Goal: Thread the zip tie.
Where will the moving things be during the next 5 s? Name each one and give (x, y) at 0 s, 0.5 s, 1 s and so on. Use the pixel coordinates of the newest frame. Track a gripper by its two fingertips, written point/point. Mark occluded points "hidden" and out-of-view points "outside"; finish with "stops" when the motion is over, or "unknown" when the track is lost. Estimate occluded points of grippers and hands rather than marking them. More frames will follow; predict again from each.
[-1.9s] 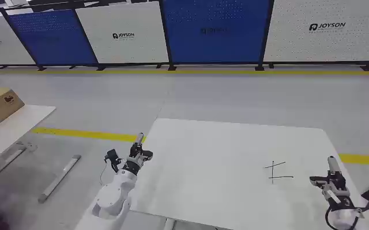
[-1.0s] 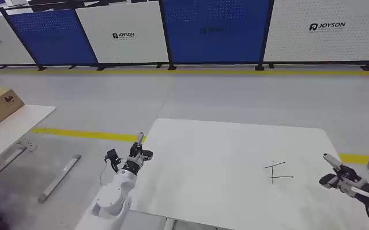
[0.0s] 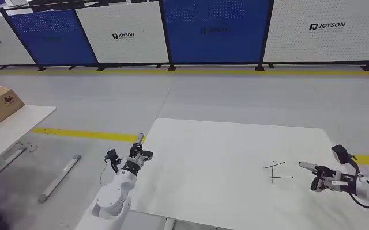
black zip tie: (281, 177) (281, 177) (281, 177) (281, 177) (281, 177) (281, 177) (281, 177) (281, 177) (283, 175) (285, 174) (268, 170)
brown cardboard box: (5, 103) (3, 105) (1, 106) (0, 108) (0, 108) (0, 110) hidden hidden hidden hidden hidden
robot's left gripper: (148, 151)/(141, 132) (148, 151)/(141, 132) (148, 151)/(141, 132) (148, 151)/(141, 132) (148, 151)/(141, 132) (148, 151)/(141, 132) (148, 151)/(141, 132) (148, 151)/(141, 132) (148, 151)/(141, 132) (148, 151)/(141, 132) (179, 160)/(181, 141)
robot's right gripper: (299, 163)/(311, 184) (284, 164)/(301, 182) (281, 166)/(295, 184) (281, 165)/(296, 183) (286, 170)/(295, 181) (287, 172)/(293, 180) (286, 173)/(291, 179) (288, 175)/(288, 176) (294, 171)/(294, 172) (293, 172)/(293, 172) (275, 168)/(275, 168)

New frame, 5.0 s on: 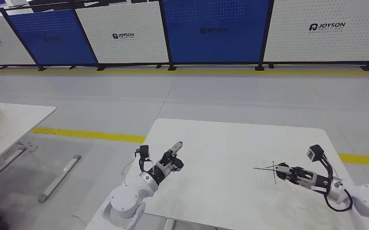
black zip tie: (268, 170) (264, 169) (254, 167) (246, 166) (240, 166) (238, 166) (238, 166) (238, 167) (238, 167) (235, 164) (226, 162)
robot's left gripper: (179, 160)/(181, 141) (188, 167)/(192, 148) (217, 179)/(227, 165) (221, 178)/(230, 165) (227, 175)/(232, 159) (229, 170)/(233, 151) (236, 171)/(241, 156) (241, 168)/(243, 164) (243, 165)/(243, 165) (242, 165)/(242, 165) (227, 159)/(227, 159)
robot's right gripper: (275, 168)/(275, 168) (272, 168)/(272, 168) (255, 165)/(255, 166) (250, 166)/(250, 166) (246, 166)/(246, 166) (246, 166)/(246, 166) (246, 166)/(246, 166) (246, 166)/(246, 166) (246, 166)/(246, 166) (246, 165)/(246, 166) (278, 160)/(266, 173)

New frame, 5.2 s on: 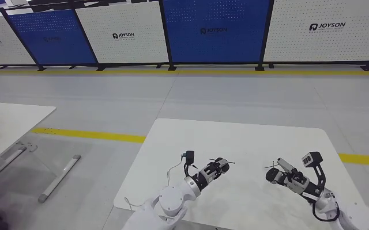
black zip tie: (222, 161) (222, 154) (222, 147) (219, 148) (216, 151) (220, 146) (219, 157) stops
robot's left gripper: (227, 159)/(227, 159) (227, 158)/(227, 158) (227, 142)/(227, 142) (220, 148)/(220, 148) (217, 153)/(217, 152) (225, 143)/(225, 143) (224, 154)/(224, 154) stops
robot's right gripper: (279, 160)/(266, 173) (279, 160)/(266, 173) (279, 160)/(266, 173) (279, 160)/(266, 173) (279, 160)/(266, 173) (279, 160)/(266, 173) (279, 160)/(266, 173) (279, 158)/(267, 171) (277, 156)/(292, 167) (273, 162)/(294, 166) (267, 168)/(296, 169)

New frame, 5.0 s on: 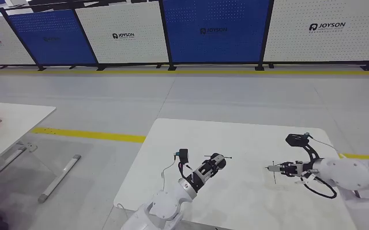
black zip tie: (274, 172) (274, 172) (274, 172) (274, 172) (274, 172) (274, 172) (274, 172) (274, 172) (274, 172) (273, 168) (280, 165)
robot's right gripper: (267, 168)/(296, 169) (262, 172)/(291, 169) (259, 172)/(288, 169) (255, 173)/(282, 171) (259, 165)/(288, 168) (267, 167)/(284, 170) (268, 170)/(279, 172) (266, 171)/(277, 173) (267, 171)/(275, 173) (272, 169)/(272, 169) (279, 163)/(279, 163)

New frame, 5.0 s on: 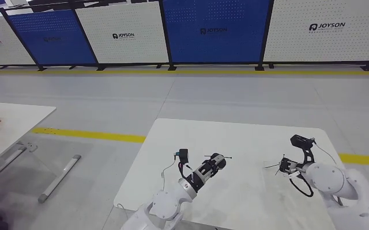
black zip tie: (218, 156) (218, 156) (220, 159) (226, 166) (227, 168) (227, 168) (227, 168) (227, 168) (228, 170) (234, 177) (233, 176)
black zip tie: (280, 165) (284, 161) (287, 158) (287, 157) (286, 158) (288, 166) (278, 165) (273, 164) (264, 164) stops
robot's left gripper: (223, 154)/(223, 154) (223, 154)/(223, 154) (223, 154)/(223, 154) (232, 166)/(232, 166) (232, 166)/(232, 166) (232, 166)/(232, 166) (232, 166)/(232, 166) (232, 166)/(232, 166) (233, 168)/(233, 168) (239, 175)/(239, 175) (239, 176)/(239, 176)
robot's right gripper: (279, 163)/(279, 163) (279, 161)/(279, 161) (285, 155)/(285, 155) (285, 155)/(285, 155) (286, 155)/(286, 155) (289, 163)/(289, 163) (274, 162)/(274, 162) (272, 161)/(272, 161) (263, 160)/(263, 160) (263, 160)/(263, 160) (260, 163)/(261, 163)

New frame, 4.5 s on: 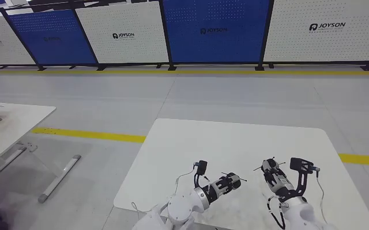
black zip tie: (264, 164) (262, 165) (262, 166) (264, 168) (265, 173) (262, 175) (262, 175) (261, 175) stops
robot's right gripper: (263, 160)/(263, 160) (260, 163)/(261, 163) (260, 163)/(261, 163) (261, 163)/(261, 163) (262, 171)/(262, 171) (261, 171)/(261, 171) (261, 169)/(261, 169) (260, 171)/(260, 171) (257, 172)/(257, 172) stops

